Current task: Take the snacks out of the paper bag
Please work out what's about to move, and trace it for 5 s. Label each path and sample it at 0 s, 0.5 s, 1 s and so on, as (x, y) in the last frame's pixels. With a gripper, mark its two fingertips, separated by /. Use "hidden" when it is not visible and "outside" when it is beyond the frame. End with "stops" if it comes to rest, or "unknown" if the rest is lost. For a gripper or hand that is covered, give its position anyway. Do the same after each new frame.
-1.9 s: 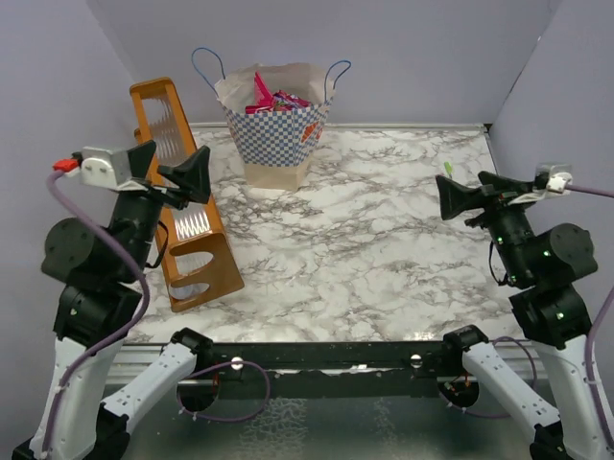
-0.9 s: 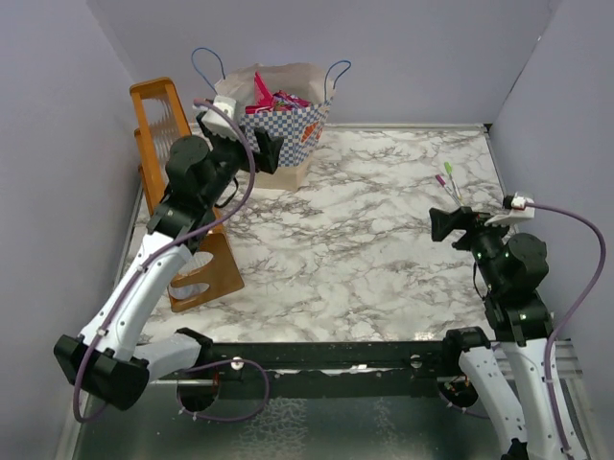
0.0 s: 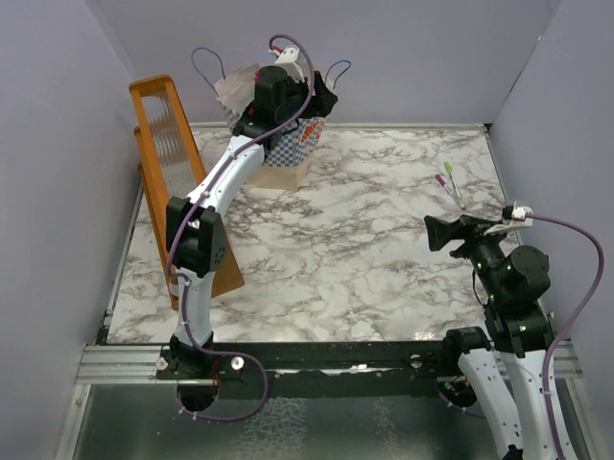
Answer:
blue checkered paper bag: (275, 125) (275, 125) (275, 125) (278, 127) (307, 153) (337, 192) (350, 208) stops
red crisp bag: (263, 98) (263, 98) (264, 98) (267, 100) (298, 124) hidden (339, 198) stops
robot's left gripper: (315, 97)/(335, 97) (320, 79)/(336, 81) (336, 88)/(336, 88) (340, 106)/(340, 106) (360, 158)/(360, 158) (378, 205)/(378, 205) (355, 183)/(381, 204) (282, 119)/(319, 127) (308, 113)/(329, 115) (323, 110)/(323, 110) (321, 97)/(321, 97)
robot's right gripper: (427, 216)/(461, 215) (426, 216)/(460, 215) (426, 216)/(459, 215) (426, 216)/(459, 215) (426, 216)/(459, 215) (422, 217)/(454, 215) (420, 217)/(452, 215) (418, 217)/(450, 216) (418, 217)/(450, 216) (417, 217)/(448, 216) (421, 208)/(454, 209)

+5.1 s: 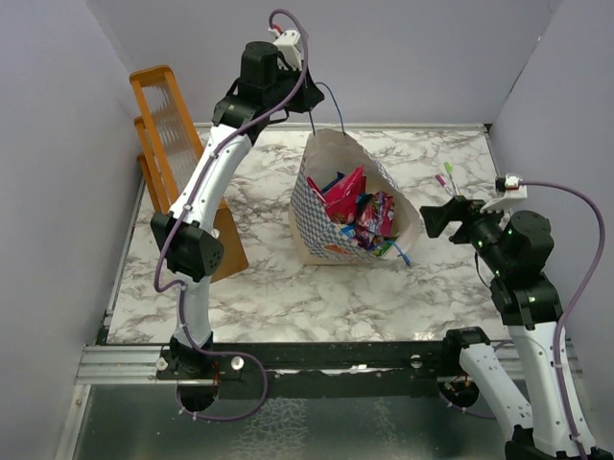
blue checkered paper bag: (349, 203) (327, 181) (330, 194) (338, 215) (334, 206) (332, 202) (332, 201) (332, 202) (334, 202) stops
red crisp bag: (342, 197) (319, 173) (323, 189) (334, 215) (327, 203) (325, 198) (326, 197) (326, 197) (343, 193) (434, 174) (486, 245)
small blue M&M's packet: (363, 206) (339, 182) (335, 178) hidden hidden hidden hidden hidden hidden (333, 207) (333, 208)
purple Fox's candy bag: (376, 218) (353, 191) (358, 202) (367, 222) (359, 215) hidden hidden hidden (364, 216) (358, 209) (361, 209)
large blue snack bag: (335, 186) hidden hidden (328, 188) (319, 184) (315, 183) (315, 183) stops
robot's left gripper: (320, 93)/(320, 93) (311, 93)/(311, 93) (333, 117)/(333, 117) (343, 147)/(343, 147) (339, 144)/(339, 144) (338, 144)/(338, 144) (344, 149)/(344, 149) (343, 149)/(343, 149) (340, 148)/(340, 148) (336, 148)/(336, 148) (334, 147)/(334, 147)
robot's right gripper: (422, 207)/(456, 207) (418, 210)/(449, 209) (406, 225)/(433, 221) (396, 226)/(416, 220) (322, 228)/(351, 228) (328, 209)/(353, 223) (325, 198)/(343, 209) (328, 205)/(330, 205) (342, 182)/(343, 183) (428, 156)/(429, 157) (503, 213)/(504, 214)

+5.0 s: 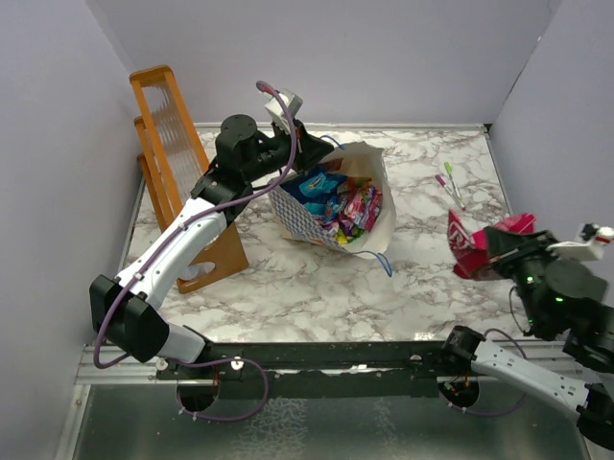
blue checkered paper bag: (337, 199) (337, 199) (338, 203) (341, 213) stops
red crisp bag: (487, 246) (437, 264) (444, 255) (449, 251) stops
small blue M&M's packet: (333, 208) (333, 208) (333, 210) (335, 216) (337, 220) (338, 221) (338, 221) (338, 221) (338, 221) (338, 220) hidden
purple Fox's candy bag: (361, 209) (361, 209) (362, 211) (364, 217) (366, 221) (367, 223) (367, 223) (366, 222) hidden hidden hidden
robot's left gripper: (334, 146)/(334, 146) (334, 146)/(334, 146) (338, 149)/(338, 149) (346, 160)/(346, 160) (346, 162)/(346, 162) stops
robot's right gripper: (487, 226)/(488, 227) (439, 255)/(440, 256) (452, 255)/(453, 258) (464, 233)/(470, 243) (452, 199)/(481, 222) (420, 197)/(449, 193) (395, 219)/(410, 212) (346, 227)/(363, 232) (345, 231)/(359, 241) (336, 221)/(350, 231) (340, 221)/(341, 222)

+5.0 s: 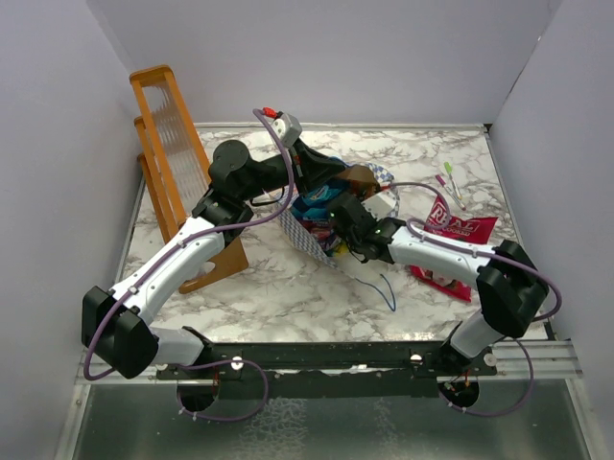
small blue M&M's packet: hidden hidden (401, 186) (451, 148) (430, 135) (397, 154) (401, 164) (403, 172) stops
robot's left gripper: (346, 166)/(346, 166) (346, 166)/(346, 166) (345, 163)/(345, 163) (346, 166)/(346, 166) (347, 168)/(347, 168) (347, 168)/(347, 168) (348, 168)/(348, 168) (350, 168)/(350, 168) (354, 171)/(354, 171) (356, 175)/(356, 175) (356, 176)/(356, 176)
robot's right gripper: (340, 221)/(341, 222) (351, 212)/(353, 213) (403, 197)/(404, 197) (447, 158)/(448, 159) (432, 138)/(433, 138) (399, 154)/(400, 155) (405, 162)/(414, 166) (418, 187)/(430, 190) (405, 213)/(416, 212) (348, 235)/(361, 232) (343, 235)/(370, 235)

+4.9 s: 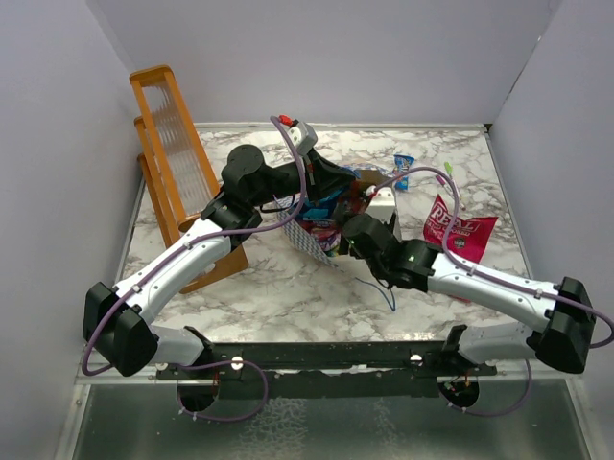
purple Fox's candy bag: (363, 218) hidden hidden hidden (353, 210) (363, 208) (417, 183) (453, 144) (434, 155) (422, 183) (421, 190)
robot's right gripper: (342, 235)/(368, 235) (344, 221)/(375, 230) (346, 217)/(377, 229) (353, 218)/(364, 222) (358, 214)/(361, 215) (365, 208)/(369, 208) (414, 196)/(418, 196) (445, 150)/(451, 151) (433, 154)/(437, 155) (411, 192)/(419, 192) (417, 173)/(439, 176)

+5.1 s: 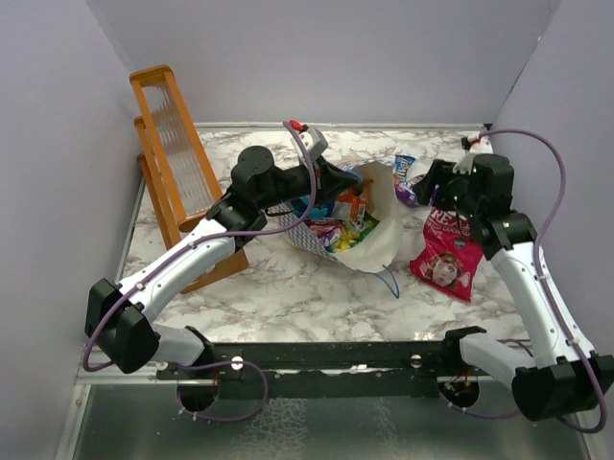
blue checkered paper bag: (345, 215) (347, 219) (347, 222) (347, 222) (347, 221) (346, 221) (347, 222) (347, 226) (348, 238) (345, 237) (328, 228)
large blue snack bag: (316, 200) (318, 204) (319, 207) (319, 209) (320, 209) (320, 211) (323, 214) (331, 221) (359, 243) (354, 223) (325, 205)
robot's left gripper: (359, 180)/(359, 180) (363, 183)/(363, 183) (362, 182)/(362, 182) (362, 182)/(362, 182) (363, 182)/(363, 182) (364, 183)/(364, 183) (364, 183)/(364, 183) (365, 182)/(365, 182) (367, 184)/(367, 184) (337, 158)/(337, 158) (304, 141)/(304, 141)
robot's right gripper: (413, 187)/(435, 189) (385, 214)/(403, 210) (321, 248)/(341, 240) (329, 222)/(345, 218) (328, 215)/(345, 210) (314, 197)/(334, 193) (319, 186)/(327, 185) (332, 200)/(333, 200) (355, 220)/(357, 220) (339, 201)/(340, 201) (329, 173)/(330, 173)

